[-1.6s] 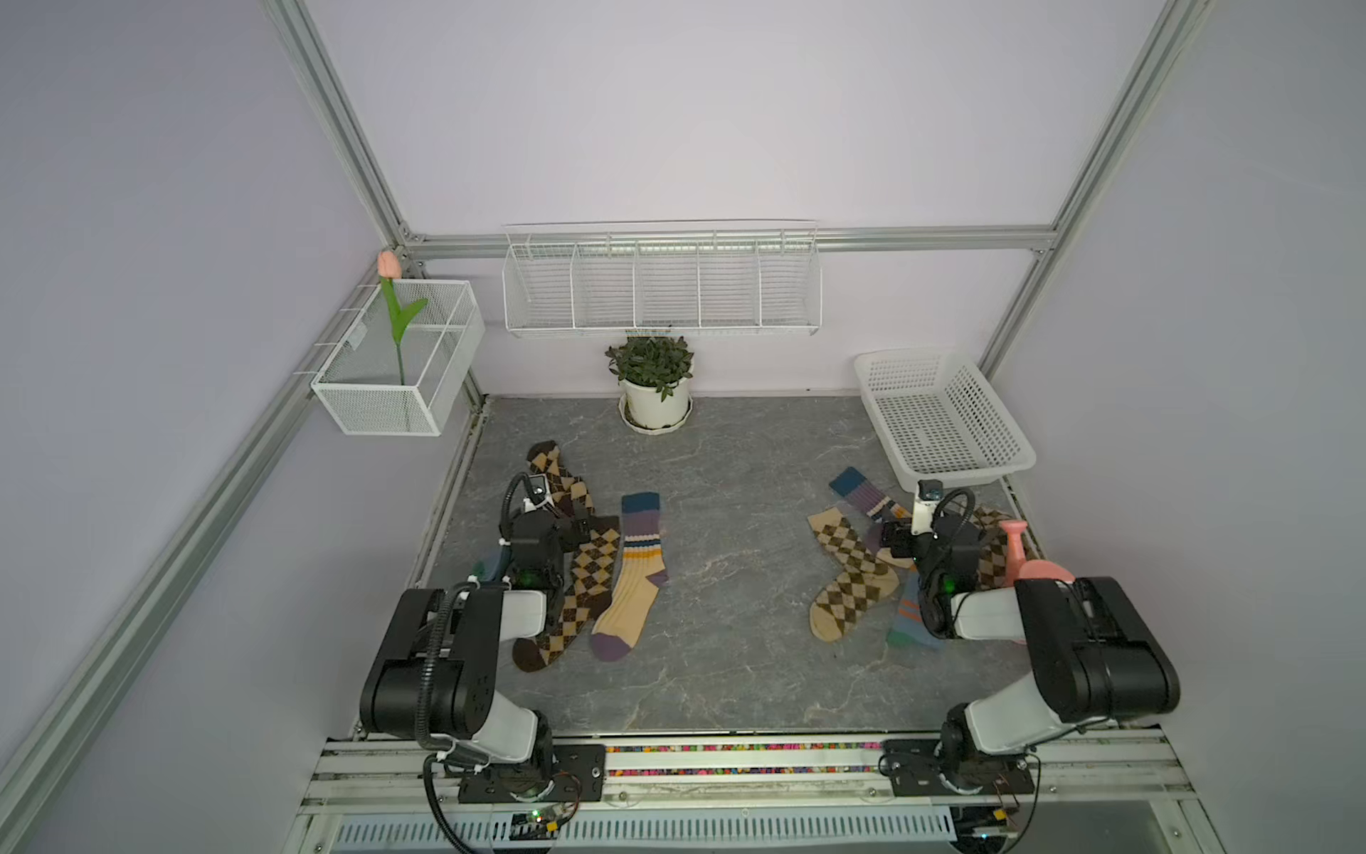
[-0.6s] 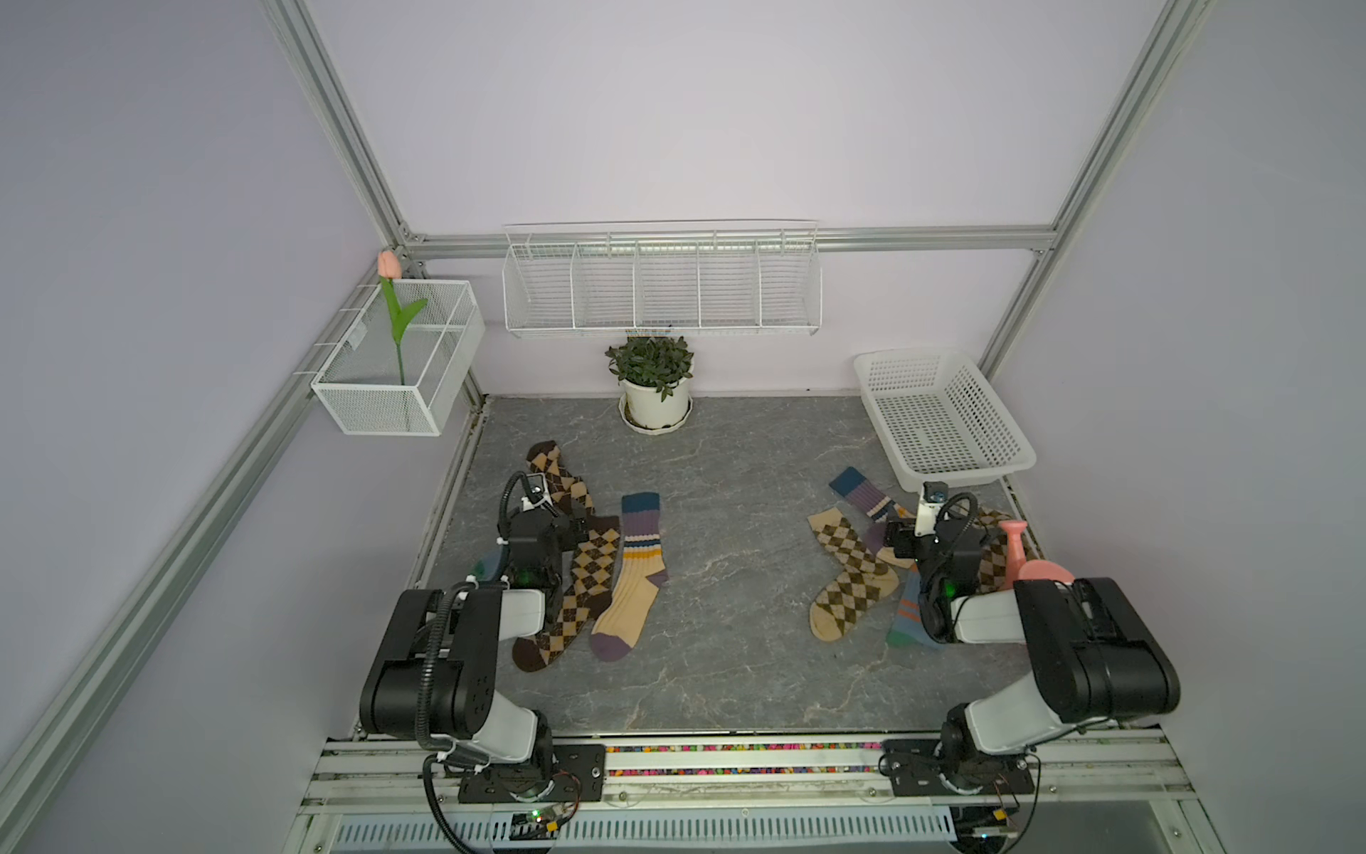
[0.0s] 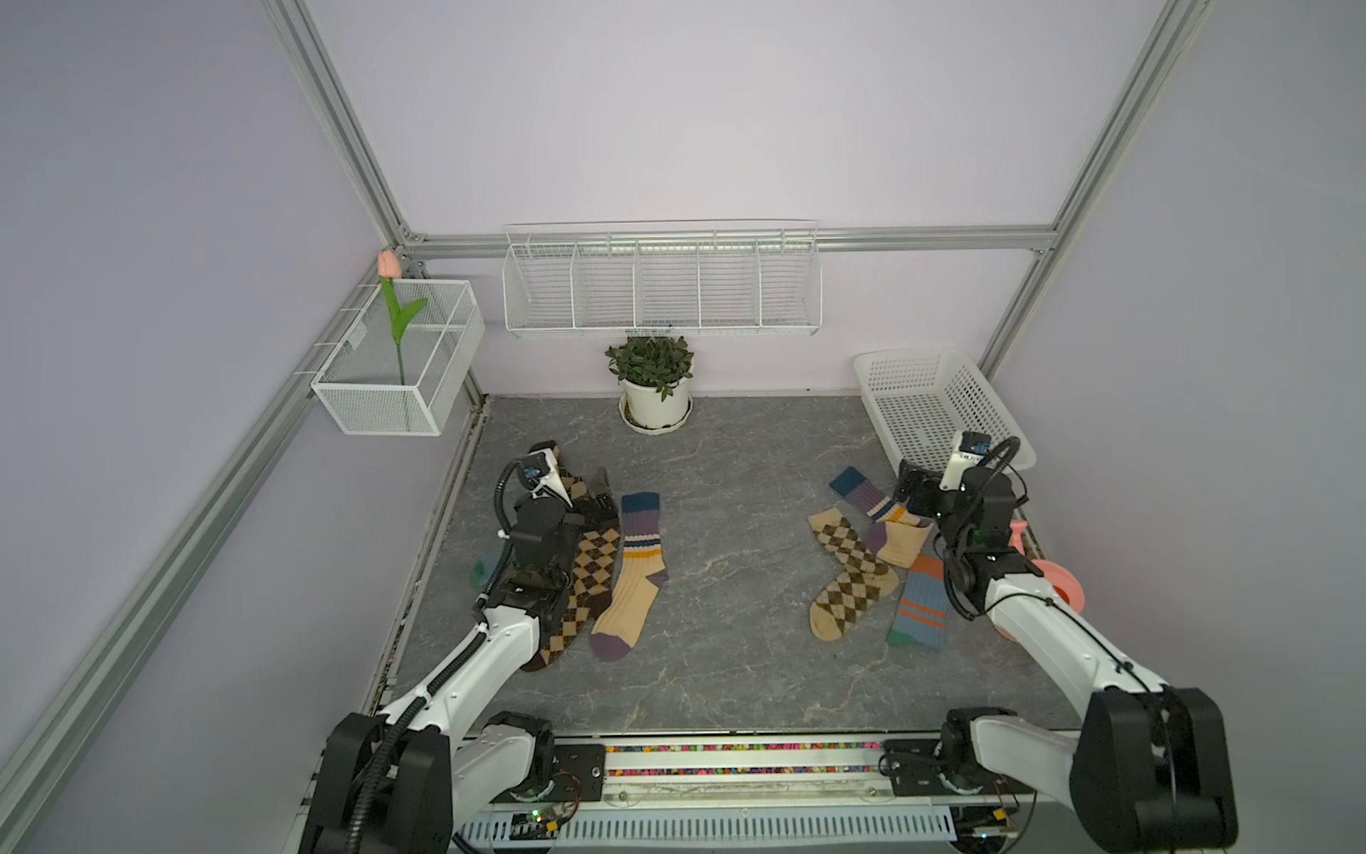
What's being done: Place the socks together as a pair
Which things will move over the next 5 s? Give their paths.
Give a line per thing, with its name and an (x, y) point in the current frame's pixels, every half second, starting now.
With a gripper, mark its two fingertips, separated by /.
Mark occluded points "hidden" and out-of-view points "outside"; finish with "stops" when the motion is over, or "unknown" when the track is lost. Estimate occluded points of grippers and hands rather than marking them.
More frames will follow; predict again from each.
white plastic basket: (943, 416) (943, 417) (942, 418) (941, 418) (943, 422) (904, 433) (806, 455) (709, 476) (711, 468) (732, 461) (747, 453)
robot's left gripper: (550, 482)/(603, 470) (588, 492)/(632, 487) stops
robot's right gripper: (902, 461)/(952, 472) (889, 431)/(928, 433) (879, 458)/(914, 457) (882, 460)/(900, 459) (893, 465)/(900, 465) (878, 450)/(885, 449) (814, 466)/(820, 463) (747, 509)/(752, 504) (734, 532)/(745, 518) (762, 533)/(786, 509) (798, 514)/(834, 493)

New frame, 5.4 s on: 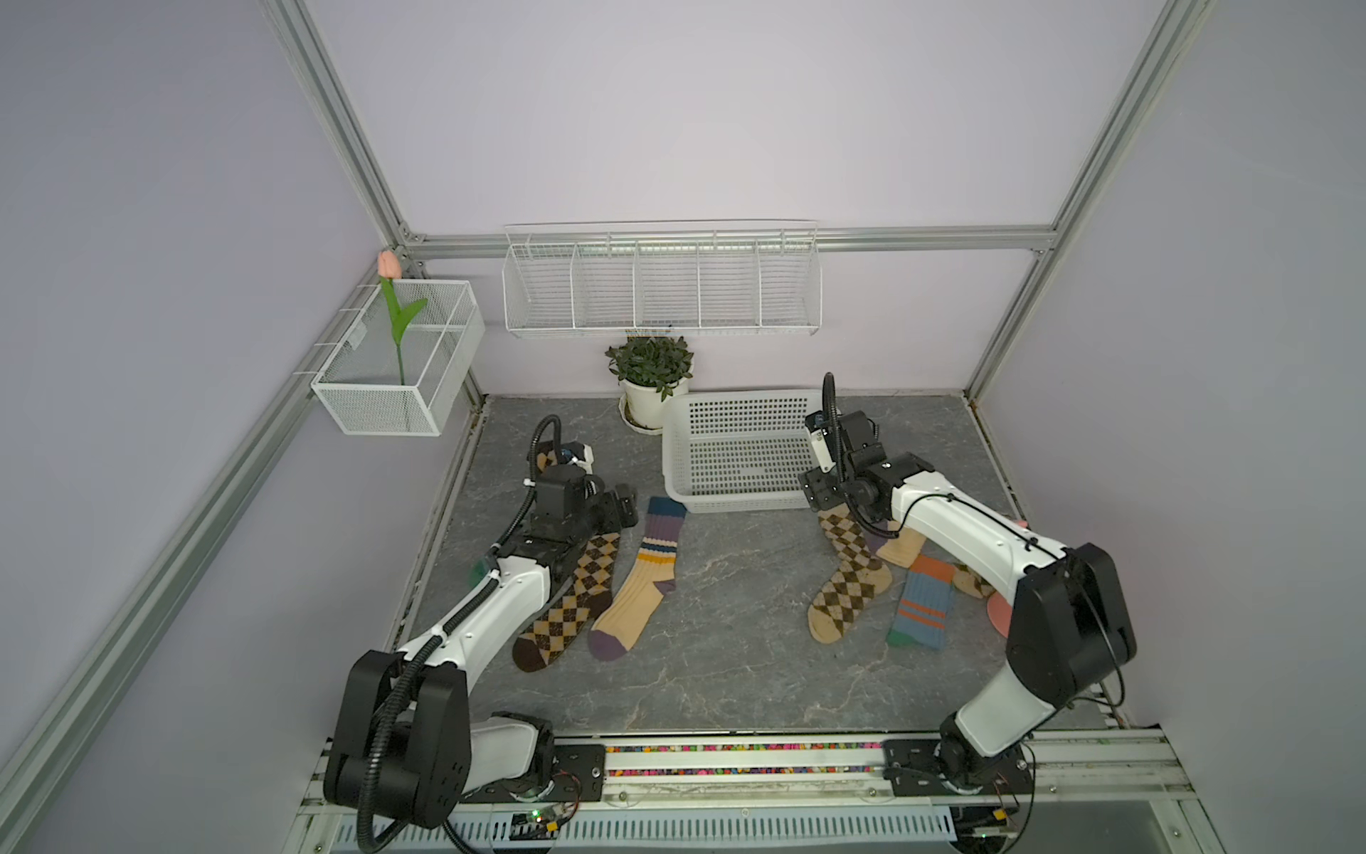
white plastic basket: (758, 448) (758, 448) (756, 448) (749, 448) (762, 450) (758, 470) (760, 474) (762, 477) (762, 478) (756, 478) (752, 465)
robot's left gripper: (591, 499)/(635, 492) (599, 515)/(642, 505) (635, 470)/(676, 461) (648, 472)/(687, 463) (667, 465)/(704, 457) (652, 465)/(695, 459) (620, 494)/(668, 489) (600, 515)/(650, 509) (582, 548)/(633, 542) stops
robot's right gripper: (808, 486)/(847, 469) (820, 487)/(861, 475) (850, 478)/(883, 481) (815, 476)/(838, 480) (823, 479)/(848, 482) (832, 498)/(862, 496) (821, 490)/(846, 489) (826, 464)/(848, 465) (850, 475)/(876, 476) (837, 471)/(846, 472) (830, 454)/(837, 456)

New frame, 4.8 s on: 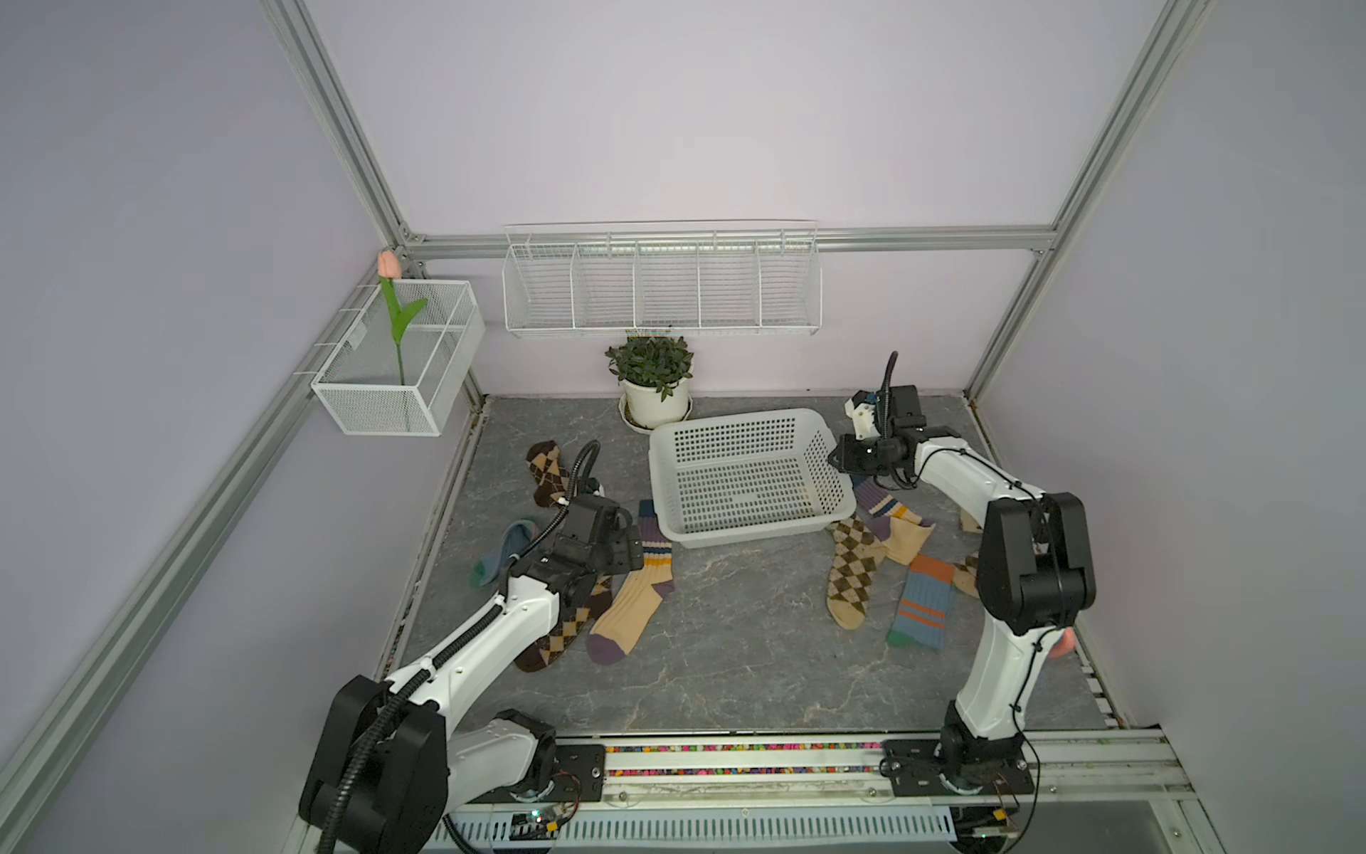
beige and purple striped sock: (642, 583) (642, 583) (642, 583) (642, 584) (659, 591) (687, 601) (710, 609) (716, 614) stops
robot's left gripper: (585, 545)/(635, 539) (585, 545)/(635, 540) (587, 547)/(637, 542) (603, 560)/(646, 558) (624, 584)/(655, 583) (659, 589)/(671, 589) (720, 621)/(720, 621) (718, 596)/(739, 606) (657, 588)/(688, 594) (654, 615)/(686, 621) (652, 626)/(685, 632)
robot's right gripper: (830, 459)/(837, 460) (836, 442)/(842, 444) (822, 438)/(840, 444) (860, 424)/(888, 427) (842, 501)/(869, 499) (828, 523)/(853, 519) (825, 527)/(849, 523) (784, 561)/(808, 554) (738, 561)/(763, 553) (723, 556)/(747, 549) (721, 549)/(737, 545)

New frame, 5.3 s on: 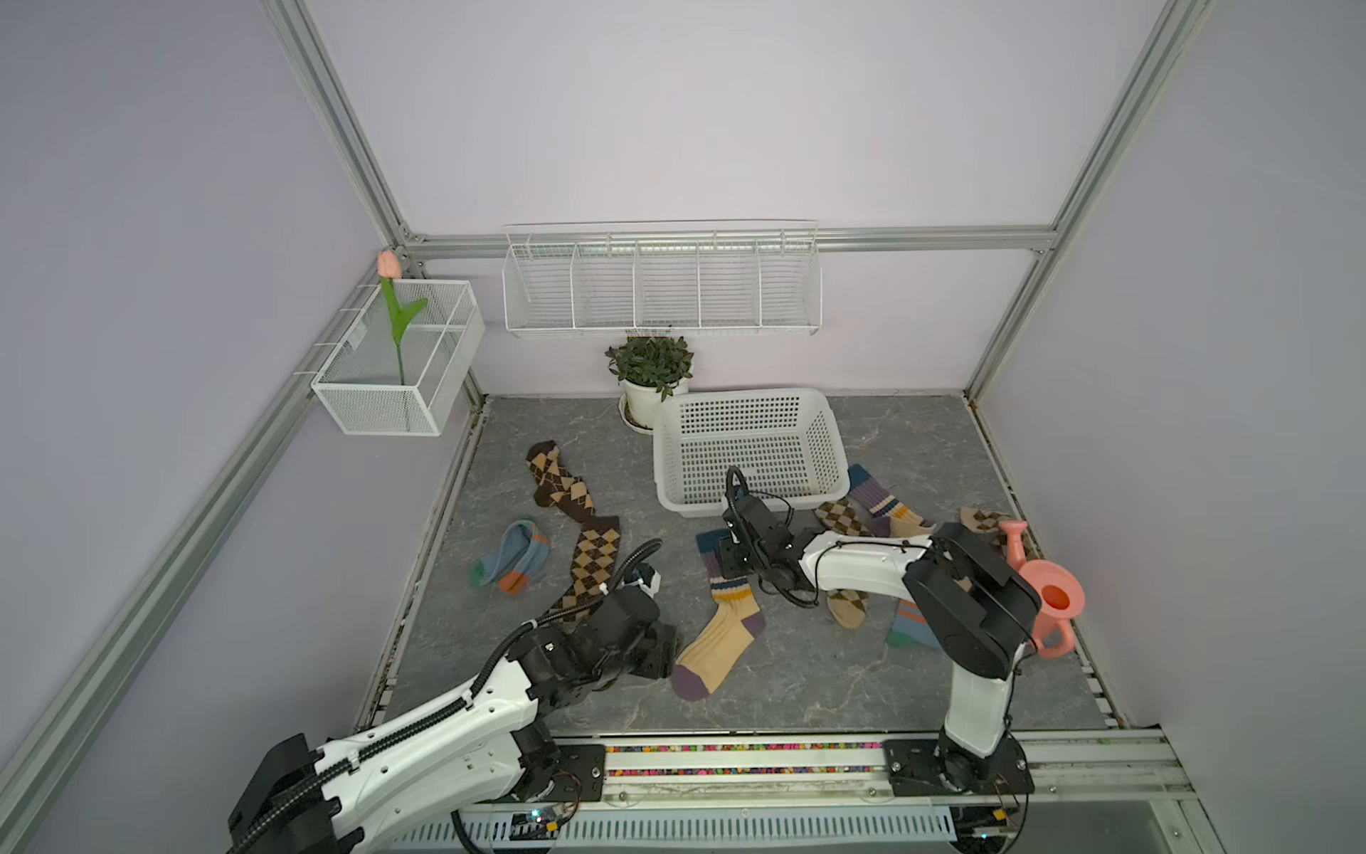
beige and purple striped sock: (721, 617) (721, 617) (721, 618) (736, 623) (766, 630) (766, 630) (771, 626) (758, 597) (751, 593) stops
robot's left gripper: (646, 635)/(681, 641) (643, 637)/(678, 643) (642, 639)/(678, 645) (641, 652)/(676, 657) (653, 662)/(688, 668) (691, 659)/(715, 665) (713, 662)/(713, 662) (692, 600)/(692, 600) (657, 582)/(685, 593) (661, 625)/(696, 628) (687, 617)/(718, 617)
robot's right gripper: (716, 553)/(738, 549) (720, 559)/(742, 554) (726, 572)/(749, 566) (741, 576)/(746, 574) (794, 582)/(798, 582) (794, 579)/(800, 579) (796, 579)/(802, 579) (792, 584)/(809, 584) (780, 584)/(800, 582) (748, 594)/(768, 587) (736, 616)/(755, 607)

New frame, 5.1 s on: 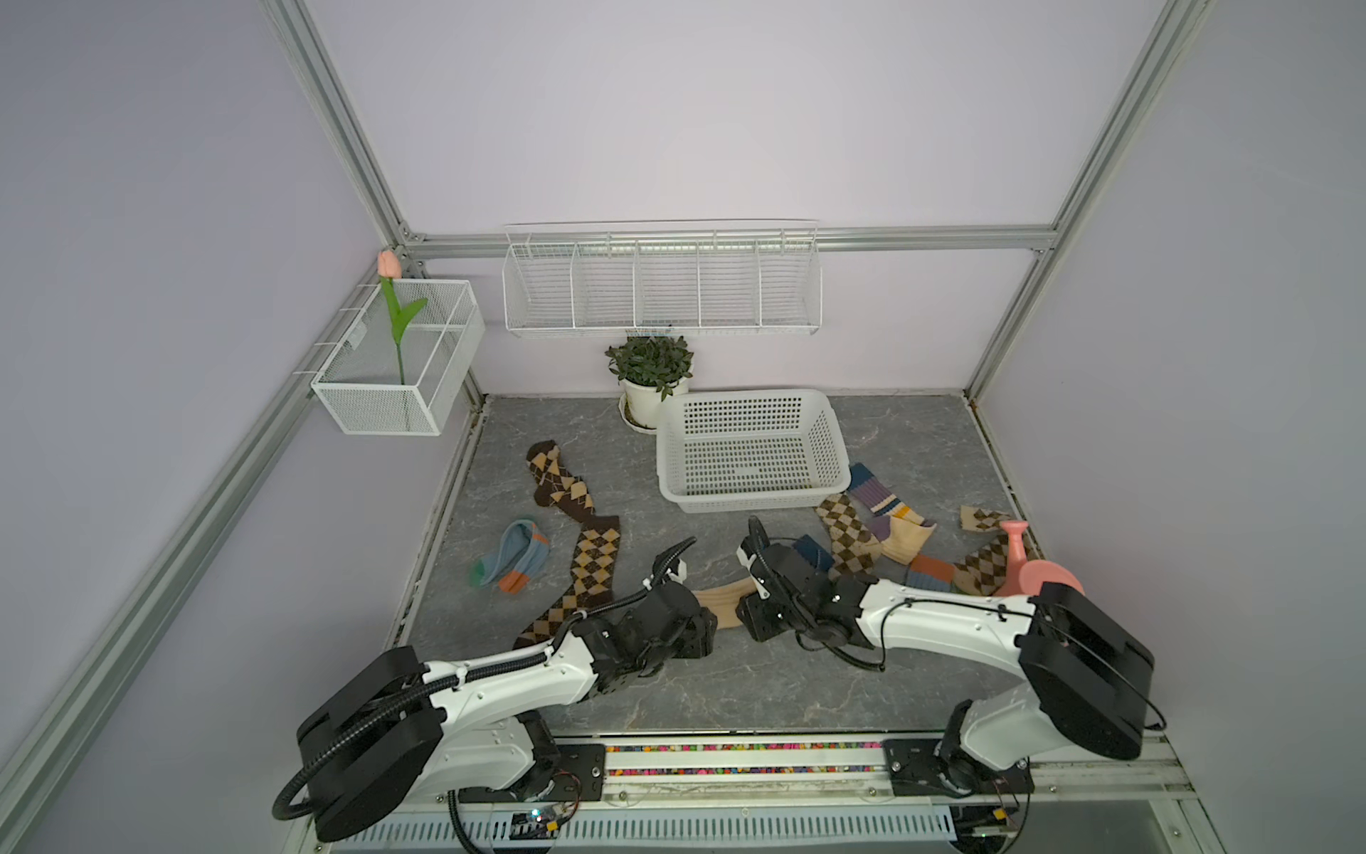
robot's left gripper: (684, 622)/(715, 622) (656, 616)/(686, 611) (672, 600)/(700, 596) (675, 609)/(704, 605) (641, 592)/(670, 587) (604, 571)/(634, 565) (605, 582)/(634, 577) (616, 582)/(644, 577) (640, 596)/(667, 590) (659, 588)/(686, 583) (657, 555)/(683, 554)
robot's right gripper: (737, 613)/(757, 604) (756, 581)/(780, 573) (772, 580)/(797, 572) (785, 576)/(814, 568) (787, 583)/(818, 573) (733, 609)/(765, 587) (721, 606)/(754, 589) (706, 580)/(736, 574) (711, 563)/(746, 556) (818, 544)/(857, 544) (843, 537)/(877, 541)

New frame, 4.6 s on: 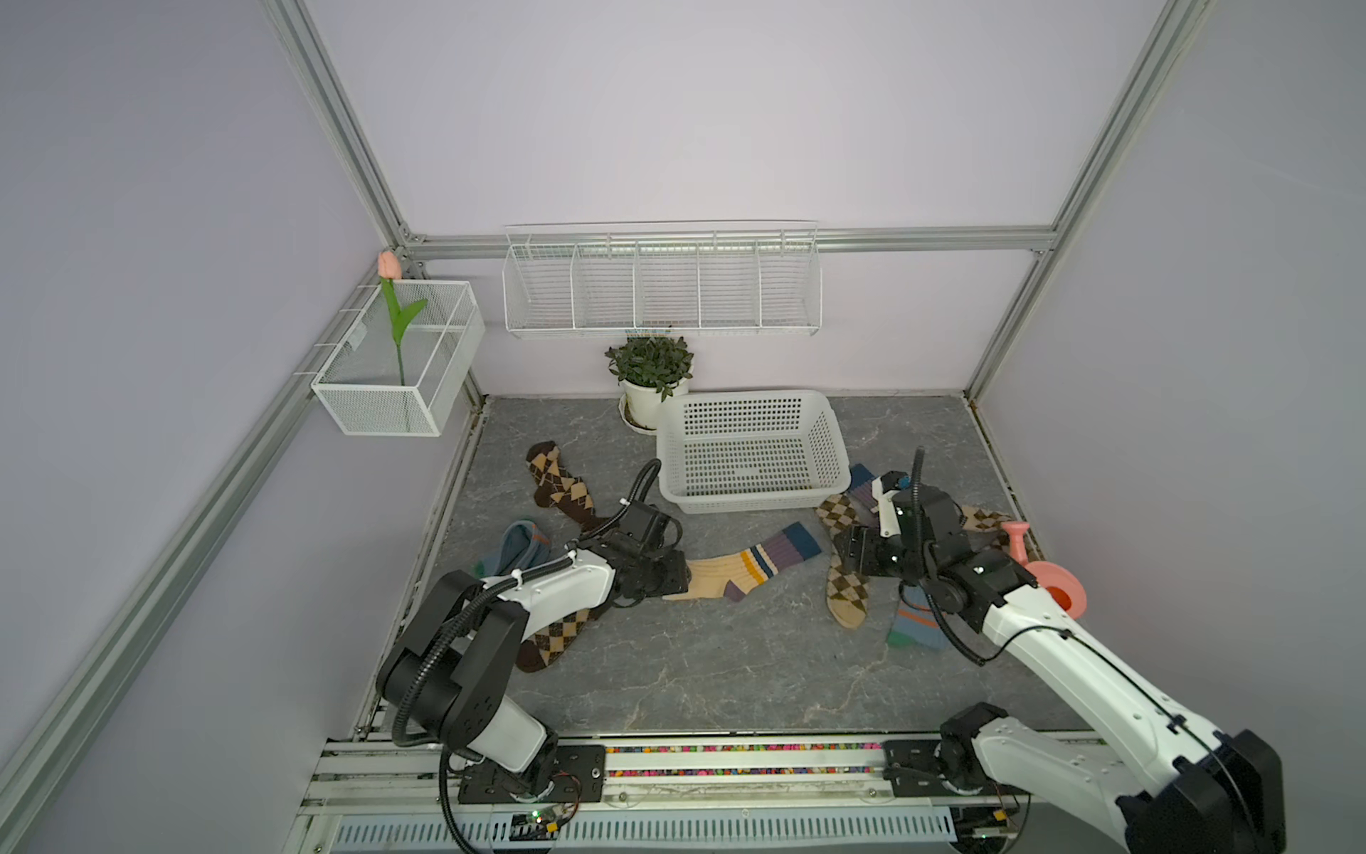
beige and purple striped sock: (892, 517) (892, 517) (892, 517) (892, 517) (892, 518) (896, 504) (855, 515) (816, 522) (792, 530) (766, 554) (756, 571)
robot's left gripper: (664, 582)/(690, 577) (655, 552)/(681, 551) (636, 536)/(664, 536) (627, 547)/(656, 546) (629, 548)/(657, 547) (637, 535)/(665, 534) (692, 488)/(726, 488) (736, 488)/(767, 493) (774, 493)/(789, 498) (773, 508)/(773, 508) (773, 525)/(773, 525)
robot's right gripper: (834, 539)/(873, 542) (836, 545)/(870, 546) (884, 489)/(917, 498) (889, 521)/(927, 526) (902, 541)/(921, 541) (919, 507)/(923, 507) (881, 501)/(884, 501) (836, 514)/(838, 513) (805, 522)/(807, 521) (800, 531)/(819, 518) (793, 527)/(799, 505)

